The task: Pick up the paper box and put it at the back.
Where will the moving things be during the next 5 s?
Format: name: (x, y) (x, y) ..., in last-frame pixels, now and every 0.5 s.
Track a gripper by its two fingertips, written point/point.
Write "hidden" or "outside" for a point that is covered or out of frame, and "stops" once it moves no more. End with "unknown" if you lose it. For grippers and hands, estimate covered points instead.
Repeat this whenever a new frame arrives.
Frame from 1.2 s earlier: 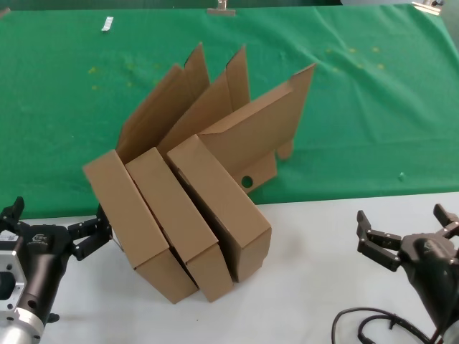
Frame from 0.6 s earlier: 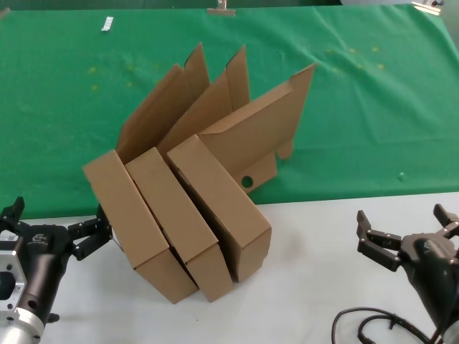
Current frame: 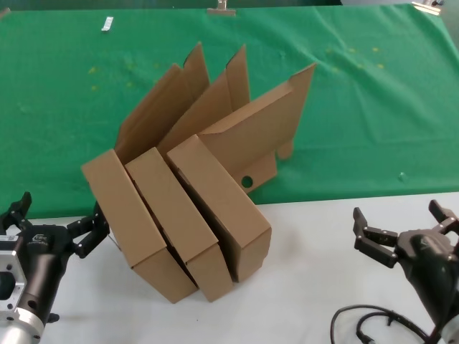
brown cardboard box: (237, 174) (237, 174) (237, 174) (237, 174) (235, 176) (236, 176) (242, 173) (249, 169) (277, 137) (336, 63) (384, 11)
robot's left gripper: (39, 211)/(107, 213) (54, 207)/(97, 208) (67, 205)/(87, 205) (74, 204)/(80, 204) stops
robot's right gripper: (356, 216)/(431, 206) (371, 192)/(439, 166) (338, 273)/(362, 205) (309, 321)/(308, 245) (279, 315)/(274, 253) (264, 303)/(260, 265) (249, 287)/(248, 274) (237, 273)/(237, 267) (283, 231)/(283, 226) (376, 100)/(378, 95) (400, 88)/(400, 82)

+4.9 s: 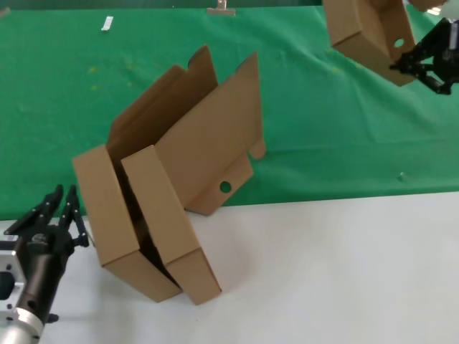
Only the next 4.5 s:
brown cardboard box: (384, 4) (384, 42) (384, 80) (360, 95) (357, 97) stops
robot's left gripper: (73, 204)/(81, 204) (64, 205)/(89, 206) (47, 209)/(103, 211) (37, 212)/(109, 214) (33, 214)/(111, 216) stops
robot's right gripper: (398, 78)/(398, 72) (411, 129)/(410, 124) (391, 163)/(391, 159) (366, 163)/(365, 154) (358, 113)/(366, 86) (298, 146)/(337, 100) (353, 166)/(417, 157) (349, 181)/(416, 171) (349, 194)/(417, 184) (351, 205)/(421, 195)

